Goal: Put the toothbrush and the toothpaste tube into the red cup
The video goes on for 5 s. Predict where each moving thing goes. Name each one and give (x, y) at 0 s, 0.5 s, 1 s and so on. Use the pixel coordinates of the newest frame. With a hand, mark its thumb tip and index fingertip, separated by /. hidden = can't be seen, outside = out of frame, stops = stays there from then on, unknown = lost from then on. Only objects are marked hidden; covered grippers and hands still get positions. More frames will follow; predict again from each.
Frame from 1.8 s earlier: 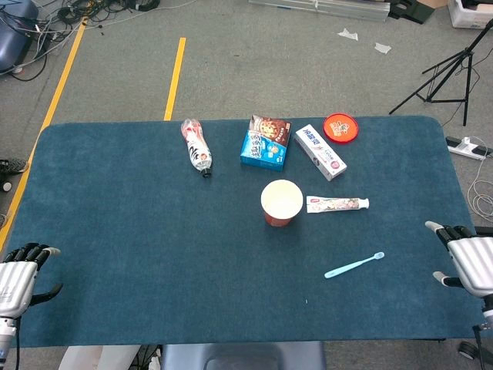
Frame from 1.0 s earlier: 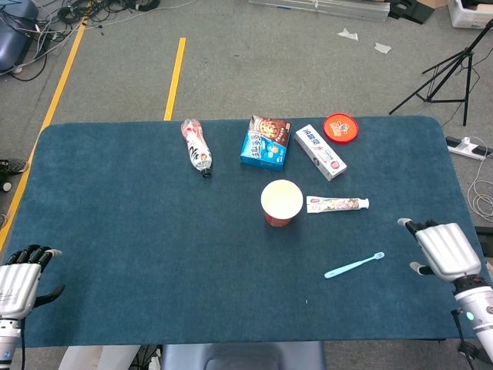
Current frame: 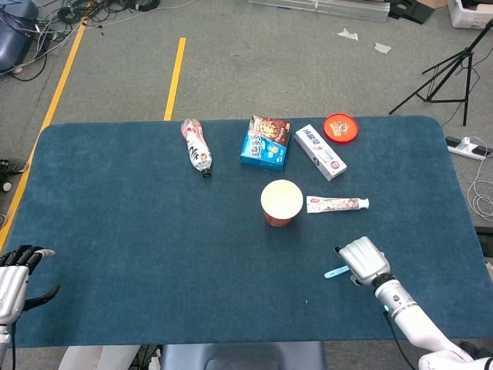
light blue toothbrush: (355, 265) (355, 265) (355, 265) (355, 265) (355, 265) (355, 266) (354, 266) (345, 257) (325, 243) (303, 227) (282, 212)
right robot hand: (351, 277)/(337, 251) (347, 279)/(334, 257) (343, 278)/(331, 260) (340, 277)/(330, 262) (339, 276)/(330, 264) (338, 275)/(330, 265) (337, 274)/(330, 266) (329, 265)/(324, 257) (310, 252)/(307, 243) (289, 238)/(286, 229) (269, 224)/(267, 214)

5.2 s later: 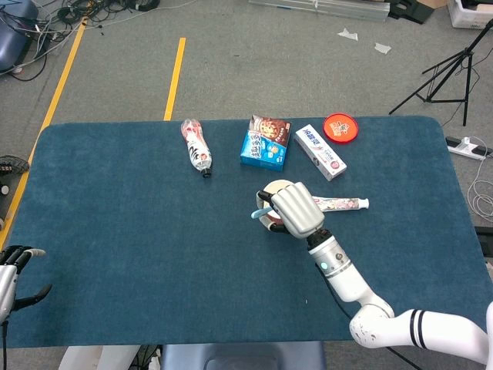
right robot hand: (261, 217)/(260, 207) (264, 211)/(264, 200) (274, 213)/(273, 201) (279, 218)/(273, 190) (321, 213)/(315, 178) (350, 209)/(343, 174) (350, 214)/(342, 187) (338, 214)/(332, 192) (325, 215)/(320, 193) stops

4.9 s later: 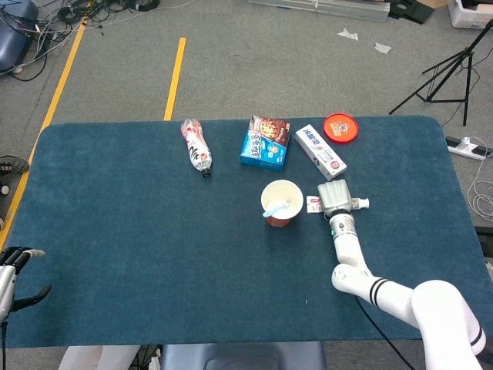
white and pink toothpaste tube: (337, 204) (337, 204) (336, 204) (337, 202) (337, 200) (336, 198) (338, 194) (338, 187) (335, 178) (327, 174) (311, 179)
right robot hand: (325, 214)/(321, 194) (326, 212)/(322, 196) (326, 211)/(324, 196) (328, 209)/(326, 193) (330, 207)/(328, 191) (329, 205)/(327, 188) (331, 201)/(332, 183) (334, 194)/(335, 175) (333, 186)/(334, 166) (325, 182)/(325, 163) (309, 189)/(308, 169)

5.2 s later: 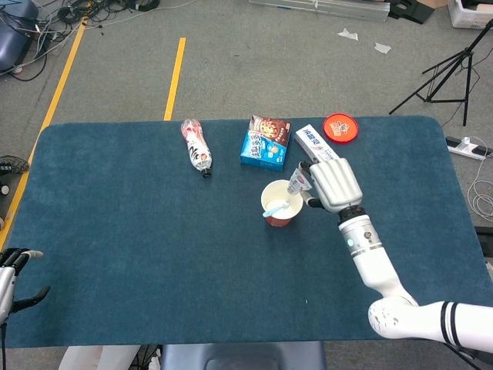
white and pink toothpaste tube: (304, 182) (300, 186) (295, 191) (289, 194) (283, 196) (275, 201) (272, 203) stops
right robot hand: (302, 192)/(300, 172) (299, 196)/(295, 176) (295, 200)/(290, 181) (291, 202)/(285, 185) (286, 205)/(280, 188) (280, 207)/(277, 193) (279, 208)/(275, 193) (283, 210)/(280, 197) (289, 209)/(287, 196) (321, 213)/(317, 194) (383, 236)/(373, 199)

